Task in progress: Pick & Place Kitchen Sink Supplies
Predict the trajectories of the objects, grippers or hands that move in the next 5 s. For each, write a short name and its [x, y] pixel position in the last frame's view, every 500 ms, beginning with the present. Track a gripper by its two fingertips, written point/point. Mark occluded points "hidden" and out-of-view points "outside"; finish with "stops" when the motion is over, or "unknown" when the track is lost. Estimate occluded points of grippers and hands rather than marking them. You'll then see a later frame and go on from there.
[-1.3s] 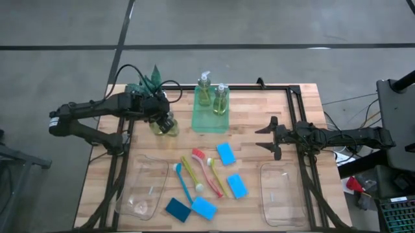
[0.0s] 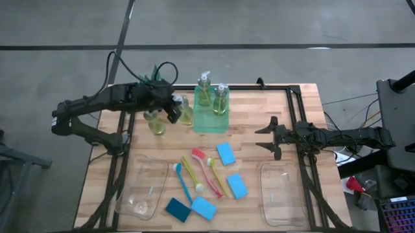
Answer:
yellow soap pump bottle: [185, 113] [193, 112] [201, 111] [209, 110] stops
robot's left gripper: [177, 96]/[180, 99] [199, 94]/[200, 95] [205, 95]/[205, 95] [199, 97]/[202, 100] [191, 102]/[201, 107] [186, 97]/[195, 98] [182, 94]/[191, 92] [186, 95]/[194, 93] [190, 86]/[199, 87] [183, 74]/[191, 77] [182, 75]/[188, 80]

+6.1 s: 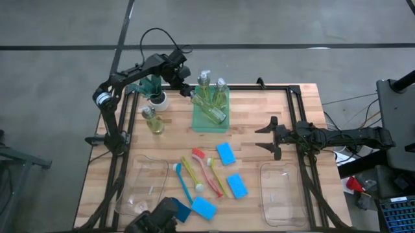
robot's left gripper: [184, 90]/[189, 95] [186, 93]/[187, 94] [186, 93]/[187, 93] [186, 88]/[186, 88] [196, 93]/[196, 93] [204, 93]/[204, 93] [194, 96]/[195, 97] [187, 93]/[192, 100] [187, 92]/[191, 99] [190, 94]/[190, 95] [188, 89]/[188, 89]

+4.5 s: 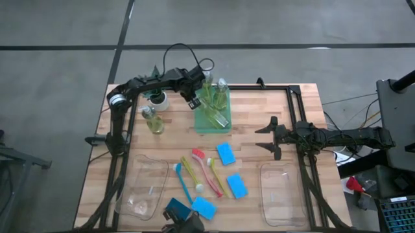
yellow soap pump bottle: [213, 115] [210, 113] [206, 113] [206, 114] stops
robot's left gripper: [190, 95]/[190, 95] [188, 90]/[188, 90] [190, 87]/[190, 87] [195, 93]/[195, 93] [199, 99]/[199, 99] [199, 98]/[199, 100] [197, 95]/[198, 101] [183, 94]/[185, 100] [150, 102]/[154, 108] [140, 104]/[147, 113] [136, 112]/[144, 118]

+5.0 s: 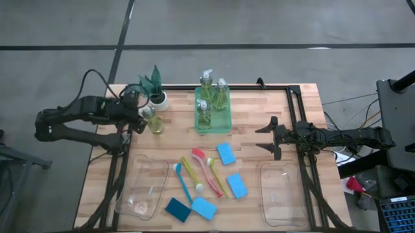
yellow soap pump bottle: [154, 122] [154, 122] [154, 122] [154, 121] [154, 120] [154, 119] [154, 119] [157, 117] [160, 115] [166, 114] [172, 110]
robot's left gripper: [136, 112]/[144, 118] [142, 121]/[149, 127] [142, 120]/[150, 125] [144, 116]/[152, 121] [147, 119]/[156, 124] [146, 114]/[157, 119] [148, 110]/[159, 115] [151, 110]/[160, 115] [154, 108]/[161, 112] [160, 106]/[167, 110] [164, 100]/[171, 104]

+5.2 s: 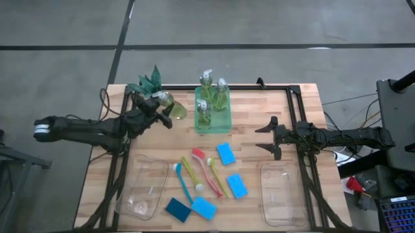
yellow soap pump bottle: [172, 107] [180, 98] [192, 93] [202, 95] [203, 95] [202, 94] [201, 96] [201, 99] [201, 101] stops
robot's left gripper: [165, 96]/[172, 101] [175, 87]/[182, 92] [190, 83]/[196, 89] [201, 87]/[206, 93] [201, 86]/[205, 93] [200, 83]/[204, 90] [198, 83]/[203, 90] [198, 86]/[201, 93] [202, 93]/[204, 100] [199, 88]/[203, 98] [191, 84]/[195, 95]

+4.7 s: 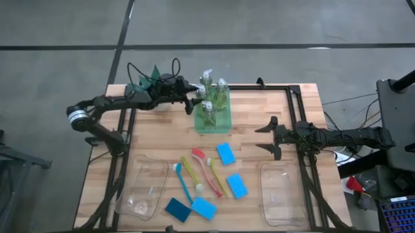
robot's left gripper: [198, 86]/[202, 96] [189, 89]/[192, 100] [197, 127]/[193, 140] [193, 142]/[188, 158] [189, 145]/[186, 157] [177, 138]/[176, 141] [169, 139]/[169, 139] stops
robot's right gripper: [255, 144]/[255, 132] [255, 144]/[255, 132] [255, 145]/[254, 132] [255, 144]/[255, 132] [255, 145]/[255, 132] [257, 142]/[255, 129] [261, 136]/[259, 124] [259, 138]/[255, 129] [260, 133]/[257, 124] [250, 133]/[249, 124] [236, 139]/[241, 133]

